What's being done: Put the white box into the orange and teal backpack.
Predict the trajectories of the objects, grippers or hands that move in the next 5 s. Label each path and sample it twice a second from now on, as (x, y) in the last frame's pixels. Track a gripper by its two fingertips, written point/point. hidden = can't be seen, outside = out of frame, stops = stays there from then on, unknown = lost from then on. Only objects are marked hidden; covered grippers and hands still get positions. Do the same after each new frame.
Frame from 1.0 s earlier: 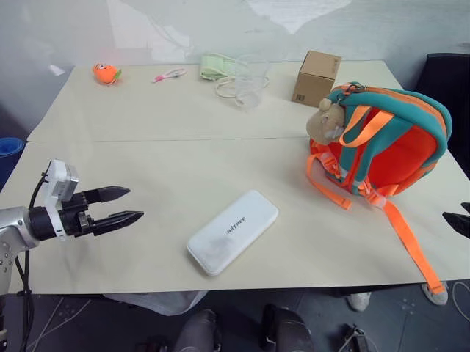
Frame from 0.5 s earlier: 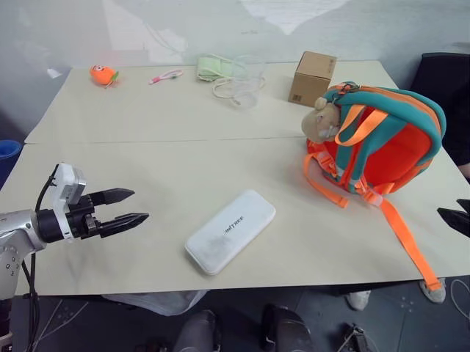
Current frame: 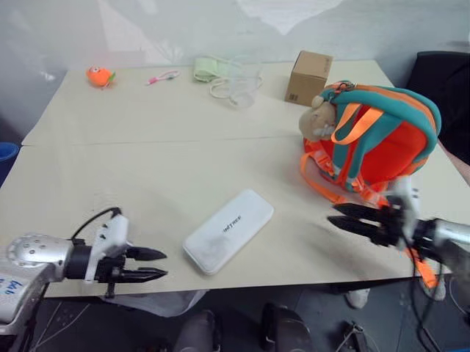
white box: (231, 232) (231, 232) (237, 221) (239, 216) (232, 214) (216, 210) (201, 180) (193, 125) (233, 112) (272, 142) hidden
orange and teal backpack: (377, 138) (377, 138) (377, 138) (377, 138) (374, 137) (366, 136) (369, 135) (369, 150) (367, 198) (382, 207) (383, 199)
beige plush keychain: (319, 120) (319, 120) (319, 120) (319, 120) (317, 120) (311, 120) (311, 120) (314, 139) (319, 188) (334, 198) (326, 197)
left gripper: (167, 257)/(168, 273) (190, 250)/(190, 253) (179, 231)/(181, 235) (194, 224)/(195, 228) (217, 219)/(213, 223) (205, 214)/(201, 218) (188, 189)/(185, 193) (184, 140)/(181, 144) (213, 133)/(209, 136) (260, 160)/(257, 157) (338, 174)/(336, 170)
right gripper: (327, 218)/(333, 206) (275, 194)/(277, 193) (280, 205)/(282, 204) (283, 209)/(284, 208) (303, 205)/(312, 201) (355, 194)/(382, 183) (316, 155)/(344, 149) (319, 185)/(325, 183) (346, 245)/(352, 241) (362, 258)/(367, 252) (345, 242)/(351, 238)

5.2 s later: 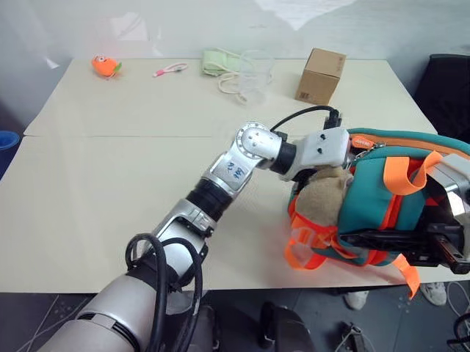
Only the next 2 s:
beige plush keychain: (323, 196) (326, 182) (327, 171) (302, 176) (267, 187)
left gripper: (369, 180)/(367, 175) (337, 189)/(335, 159) (319, 185)/(316, 157) (290, 176)/(287, 165) (256, 185)/(256, 177)
right gripper: (339, 236)/(344, 232) (335, 230)/(341, 227) (335, 230)/(342, 227) (350, 233)/(355, 231) (366, 233)/(372, 231)

